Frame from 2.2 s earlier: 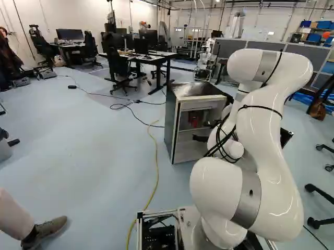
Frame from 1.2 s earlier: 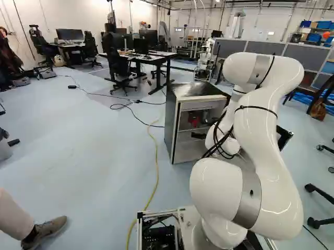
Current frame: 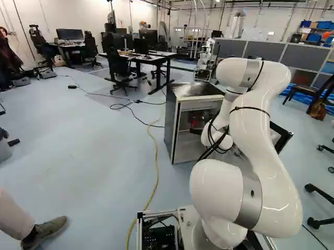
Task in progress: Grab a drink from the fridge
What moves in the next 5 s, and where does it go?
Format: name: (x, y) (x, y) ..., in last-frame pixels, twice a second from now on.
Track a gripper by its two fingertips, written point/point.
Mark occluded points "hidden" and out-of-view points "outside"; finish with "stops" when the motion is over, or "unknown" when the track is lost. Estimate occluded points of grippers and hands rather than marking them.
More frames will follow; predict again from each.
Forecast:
robot's right gripper: (190, 129)/(205, 128) (191, 130)/(206, 130) (190, 132)/(205, 132) (190, 132)/(204, 132) (190, 132)/(204, 132) (189, 131)/(204, 131) (189, 130)/(203, 130) (188, 129)/(202, 128) (187, 127)/(201, 127) stops

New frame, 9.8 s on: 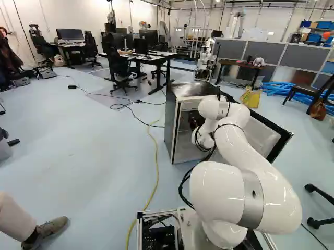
red soda can: (195, 122) (195, 122) (196, 122) (197, 123) (198, 125) (199, 126) (200, 126) (200, 126) (201, 125) (202, 123) (202, 120)
robot's right gripper: (191, 122)/(195, 121) (191, 122)/(195, 121) (192, 121)/(196, 121) (193, 122)/(198, 122) (194, 125)/(199, 125) (195, 126)/(200, 126) (196, 126)/(201, 126) (197, 126)/(202, 127) (197, 126)/(203, 126) (198, 123)/(204, 123) (199, 119)/(205, 119)

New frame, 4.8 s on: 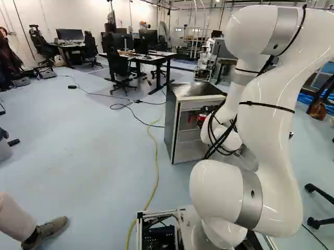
red soda can: (202, 121) (203, 118) (204, 115) (204, 113) (204, 110) (204, 107) hidden hidden hidden hidden hidden
robot's right gripper: (198, 121)/(205, 121) (199, 117)/(205, 118) (199, 114)/(206, 114) (199, 112)/(206, 111) (199, 109)/(206, 109) (199, 107)/(206, 106) (201, 103)/(207, 103) (202, 99)/(209, 99) (204, 95)/(211, 95) (204, 93)/(211, 93) (203, 91)/(209, 91)

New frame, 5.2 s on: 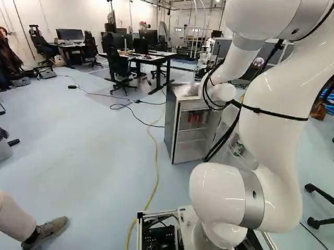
robot's right gripper: (202, 91)/(209, 91) (201, 89)/(207, 89) (199, 88)/(205, 88) (198, 87)/(203, 87) (197, 87)/(203, 87) (196, 89)/(203, 88) (192, 89)/(209, 89) (193, 92)/(211, 91) (196, 95)/(215, 95) (206, 99)/(226, 101) (214, 103)/(236, 107)

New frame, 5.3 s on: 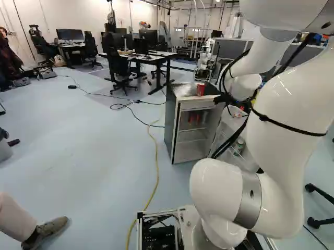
robot's right gripper: (218, 105)/(240, 109) (223, 107)/(246, 112) (228, 108)/(252, 114) (233, 109)/(258, 115) (237, 112)/(262, 119) (242, 111)/(267, 119) (246, 111)/(272, 119) (251, 111)/(276, 119) (254, 110)/(280, 118) (258, 109)/(283, 117) (261, 109)/(287, 117)

